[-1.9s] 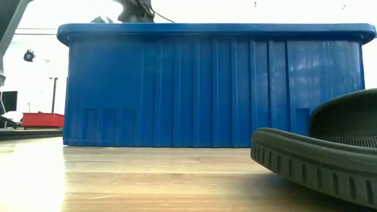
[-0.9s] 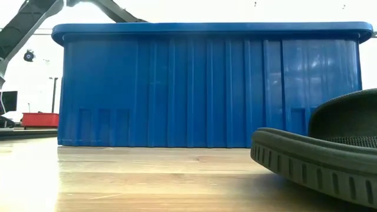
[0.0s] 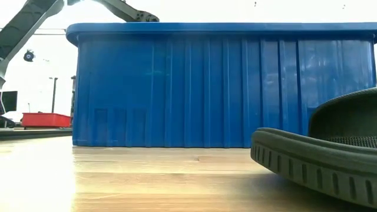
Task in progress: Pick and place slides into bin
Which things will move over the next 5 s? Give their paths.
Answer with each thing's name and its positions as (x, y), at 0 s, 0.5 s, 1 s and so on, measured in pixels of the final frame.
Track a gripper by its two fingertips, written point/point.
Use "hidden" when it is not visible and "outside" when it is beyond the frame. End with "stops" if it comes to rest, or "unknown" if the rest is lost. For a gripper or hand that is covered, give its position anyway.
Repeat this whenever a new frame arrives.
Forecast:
blue plastic bin: (225, 84) (222, 84) (220, 84) (220, 84) (220, 84) (220, 84) (220, 84) (220, 84) (220, 84) (220, 84) (217, 84)
left gripper: (146, 104)/(168, 102) (143, 111)/(165, 110) (143, 94)/(166, 93) (146, 78)/(170, 77) (150, 62)/(174, 61) (177, 68)/(197, 64) (159, 74)/(180, 69) (151, 79)/(173, 74) (144, 84)/(165, 79) (138, 88)/(159, 84) (135, 90)/(156, 85)

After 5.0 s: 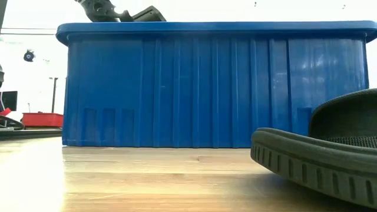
left gripper: (135, 90)/(156, 85) (137, 85)/(157, 81) (137, 84)/(157, 80) (140, 82)/(161, 78) (135, 81)/(156, 77) outside outside outside outside outside outside

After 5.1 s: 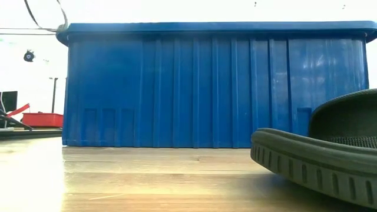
pink slide sandal: hidden hidden hidden (151, 18) (143, 34) hidden hidden hidden hidden hidden hidden
left gripper: outside outside outside outside (154, 49)/(168, 42) (157, 64)/(171, 59) (161, 79)/(173, 77) (161, 100)/(173, 97) (157, 108)/(173, 106) (152, 100)/(178, 98) (153, 72)/(178, 69)

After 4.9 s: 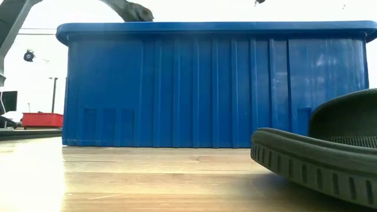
black slide sandal: (331, 152) (331, 152) (331, 152) (331, 152) (331, 152) (331, 152) (318, 127) hidden (243, 16) hidden hidden
left gripper: (152, 81)/(178, 78) (158, 37)/(177, 33) (178, 21)/(190, 1) (172, 13)/(184, 0) (167, 5)/(179, 0) (164, 1)/(176, 0) (163, 1)/(175, 0) outside outside outside outside
right gripper: (259, 3)/(263, 1) outside outside outside outside outside outside outside (242, 21)/(251, 25) (239, 62)/(249, 64) (259, 74)/(270, 75)

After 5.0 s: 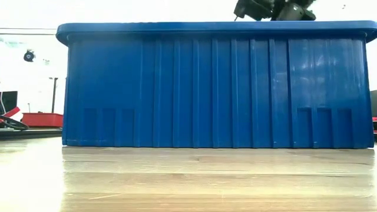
right gripper: (259, 74)/(270, 75) (268, 81)/(280, 83) (274, 80)/(287, 82) (280, 77)/(299, 79) (282, 70)/(306, 72) (274, 59)/(299, 61) outside outside outside outside outside

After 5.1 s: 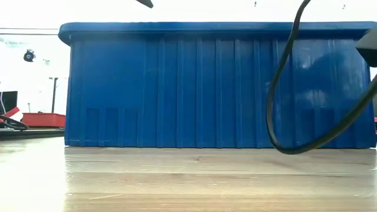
black slide sandal: hidden hidden hidden hidden hidden (217, 8) (227, 11) (235, 14) (238, 15) (238, 15) (243, 20)
left gripper: (153, 7)/(166, 0) (153, 7)/(166, 0) (153, 7)/(166, 0) (153, 6)/(167, 0) outside outside (150, 11)/(164, 5) (151, 18)/(164, 14) (154, 28)/(167, 26) (158, 38)/(173, 35) (160, 42)/(176, 39)
right gripper: outside outside outside outside outside outside (239, 0)/(249, 5) (242, 1)/(253, 5) (244, 3)/(256, 7) (243, 5)/(257, 10) (243, 2)/(262, 4)

